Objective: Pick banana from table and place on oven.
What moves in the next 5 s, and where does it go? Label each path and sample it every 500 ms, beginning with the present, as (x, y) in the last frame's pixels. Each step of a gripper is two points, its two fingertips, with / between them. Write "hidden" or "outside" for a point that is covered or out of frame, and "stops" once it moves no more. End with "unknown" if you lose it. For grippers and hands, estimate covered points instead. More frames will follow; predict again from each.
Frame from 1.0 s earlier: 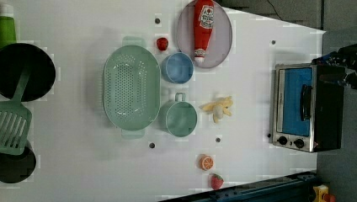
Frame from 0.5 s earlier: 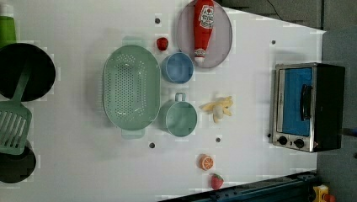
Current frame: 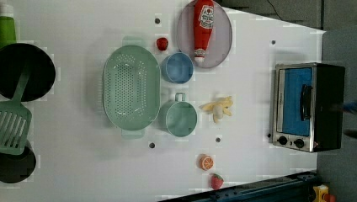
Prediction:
peeled yellow toy banana: (219, 108) (219, 108) (219, 108) (219, 108) (221, 106) (226, 102) (276, 93) (330, 85) (351, 100) (348, 114) (340, 113)
black robot gripper: (329, 107)/(343, 133) (258, 102)/(275, 120) (235, 100)/(249, 118) (221, 104)/(234, 118) (218, 104)/(229, 114) (219, 101)/(229, 109) (267, 93)/(280, 102) (323, 83)/(336, 93) (347, 97)/(355, 107) (341, 112)/(353, 122) (339, 105)/(352, 118)

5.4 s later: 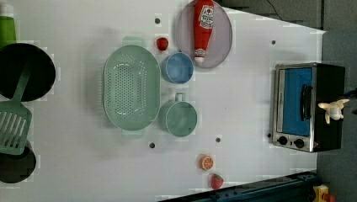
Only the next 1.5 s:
black robot gripper: (339, 95)/(351, 112) (328, 94)/(341, 114) (317, 92)/(330, 115) (307, 91)/(319, 117)

